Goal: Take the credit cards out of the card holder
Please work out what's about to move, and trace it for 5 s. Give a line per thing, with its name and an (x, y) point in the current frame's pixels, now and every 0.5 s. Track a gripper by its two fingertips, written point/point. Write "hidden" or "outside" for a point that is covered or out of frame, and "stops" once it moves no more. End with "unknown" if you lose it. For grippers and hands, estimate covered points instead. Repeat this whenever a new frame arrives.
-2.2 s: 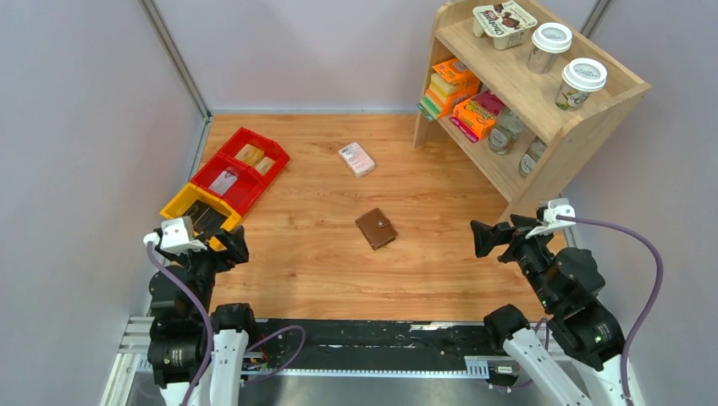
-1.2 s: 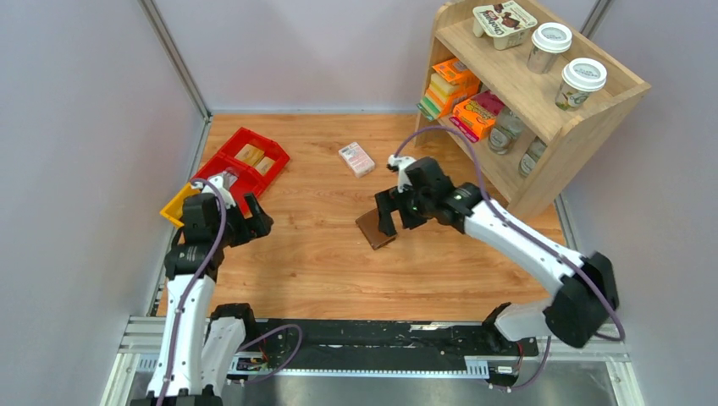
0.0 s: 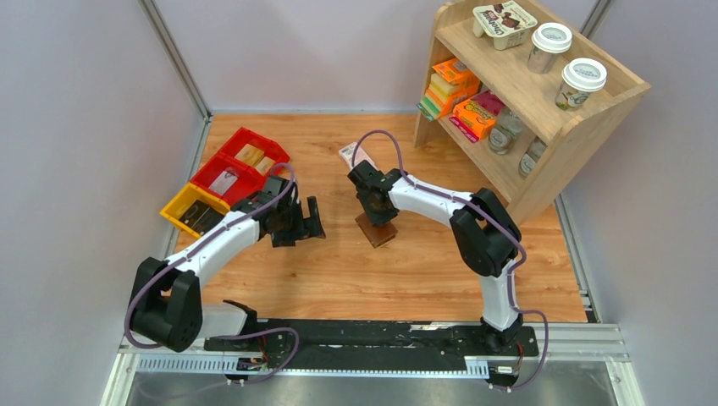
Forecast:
brown leather card holder: (376, 228) (374, 229) (349, 251) (348, 253) (352, 252) (352, 251) (352, 251) (352, 251) (352, 251) (353, 251) (358, 244)
robot's left gripper: (297, 243)/(324, 236) (311, 246)/(338, 240) (319, 247)/(344, 240) (333, 251)/(350, 247) (339, 249)/(352, 246) (339, 249)/(352, 246) (339, 249)/(352, 247) (339, 249)/(352, 247) (339, 249)/(352, 247) (339, 249)/(352, 247) (311, 246)/(336, 240)
robot's right gripper: (379, 223)/(386, 220) (378, 225)/(378, 225) (354, 246)/(354, 246) (352, 249)/(352, 249) (366, 247)/(366, 247) (377, 246)/(393, 248) (370, 246)/(385, 248) (354, 240)/(375, 239) (366, 247)/(375, 247) (373, 250)/(374, 250) (371, 231)/(371, 231)

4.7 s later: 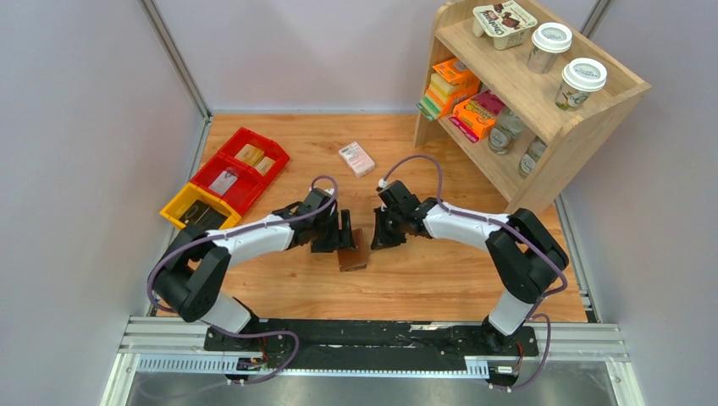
robot's left gripper: (333, 249)/(354, 246) (299, 231)/(323, 224) (307, 242)/(328, 236) (331, 235)/(347, 232) (341, 229)/(358, 225) (360, 234)/(376, 231) (378, 240)/(385, 238) (378, 243)/(384, 241) (373, 237)/(380, 235) (348, 240)/(355, 238) (333, 247)/(340, 247)
robot's right gripper: (374, 246)/(374, 246) (362, 226)/(362, 226) (385, 237)/(385, 237) (394, 249)/(394, 249) (394, 247)/(394, 247) (393, 246)/(393, 246) (394, 233)/(401, 234) (386, 232)/(386, 232) (382, 247)/(382, 247) (381, 247)/(381, 247) (370, 239)/(370, 239)

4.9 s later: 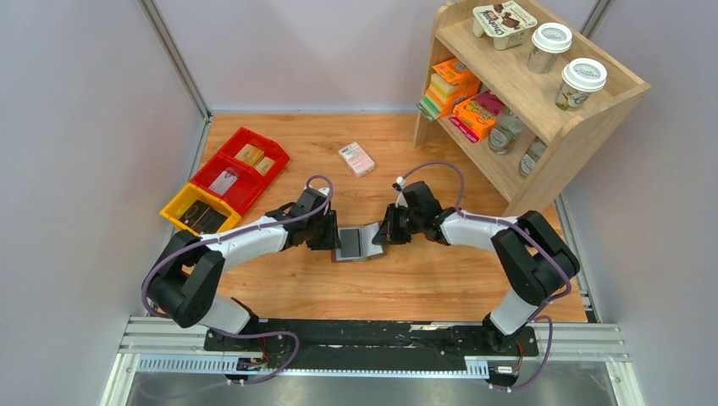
robot's left gripper: (333, 246)/(341, 246) (332, 248)/(339, 248) (328, 248)/(334, 248) (343, 233)/(350, 233) (344, 242)/(347, 242) stops
robot's right gripper: (373, 241)/(373, 241) (363, 231)/(364, 231) (367, 240)/(369, 240) (367, 240)/(368, 240) (368, 237)/(371, 238) (363, 234)/(367, 235) (365, 234)/(365, 234) (359, 230)/(360, 230) stops

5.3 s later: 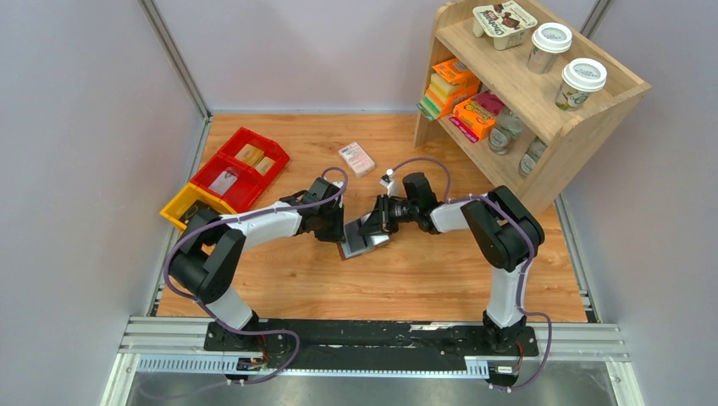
black credit card: (358, 236) (367, 233) (374, 231) (379, 223) (382, 210) (383, 208) (384, 214) hidden (254, 200) (213, 219) (209, 219)
robot's left gripper: (342, 241)/(343, 241) (344, 241)/(345, 241) (331, 238)/(343, 240) (335, 205)/(354, 219) (365, 210)/(377, 233) (383, 218)/(388, 231) (387, 217)/(387, 217) (345, 197)/(345, 197) (244, 199)/(244, 199) (205, 214)/(205, 214) (197, 207)/(197, 207)
robot's right gripper: (359, 231)/(359, 232) (368, 230)/(368, 230) (378, 228)/(378, 228) (380, 215)/(380, 215) (386, 208)/(386, 208) (388, 204)/(388, 204) (389, 206)/(391, 209) (384, 187)/(400, 198) (368, 215)/(391, 211) (365, 232)/(390, 217) (367, 230)/(392, 214)

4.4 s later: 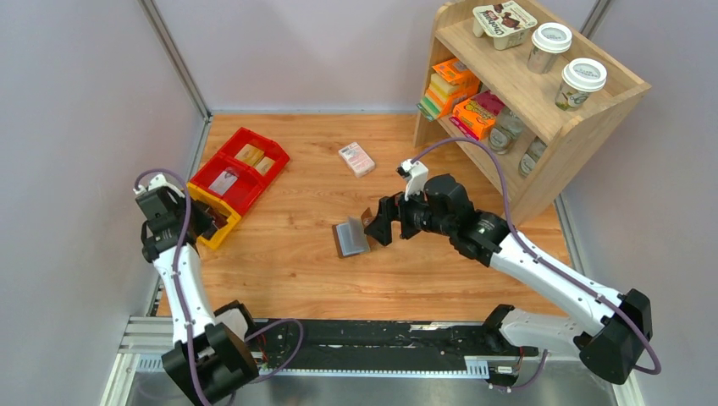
robot's left gripper: (209, 216)/(209, 216) (197, 207)/(197, 207) (194, 203)/(194, 203) (185, 209)/(190, 205) (193, 199)/(202, 193) (255, 215)/(271, 210) (252, 231)/(275, 225) (271, 232)/(292, 228) (303, 230)/(323, 227) (325, 231)/(342, 228) (330, 227)/(346, 223)
robot's right gripper: (366, 230)/(390, 217) (366, 231)/(391, 215) (368, 229)/(394, 213) (367, 231)/(393, 215) (366, 231)/(392, 215) (343, 228)/(371, 212) (341, 237)/(368, 221) (356, 239)/(380, 230) (353, 237)/(369, 235) stops

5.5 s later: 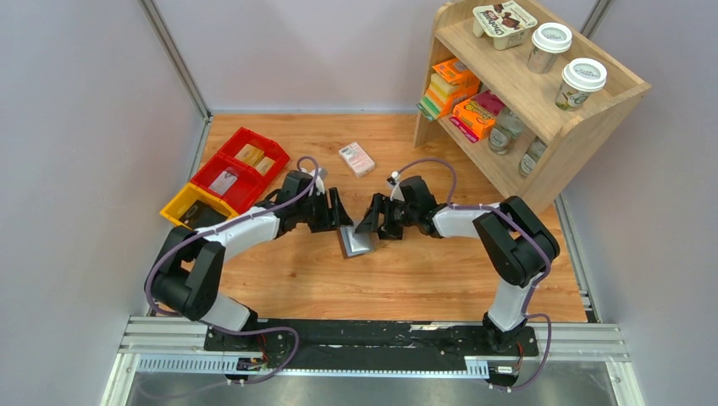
robot's left gripper: (338, 227)/(353, 223) (345, 230)/(360, 226) (340, 228)/(357, 224) (337, 220)/(355, 219) (343, 226)/(360, 226) (352, 230)/(368, 227) (355, 229)/(365, 227) (356, 229)/(366, 227) (363, 236)/(373, 234) (370, 230)/(383, 228) (378, 225)/(391, 223)
robot's right gripper: (357, 230)/(373, 236) (365, 237)/(365, 238) (361, 237)/(361, 238) (360, 237)/(361, 238) (360, 237)/(361, 238) (359, 238)/(360, 239) (360, 238)/(365, 240) (363, 234)/(376, 238) (376, 229)/(391, 232) (375, 238)/(389, 239) (381, 230)/(396, 230)

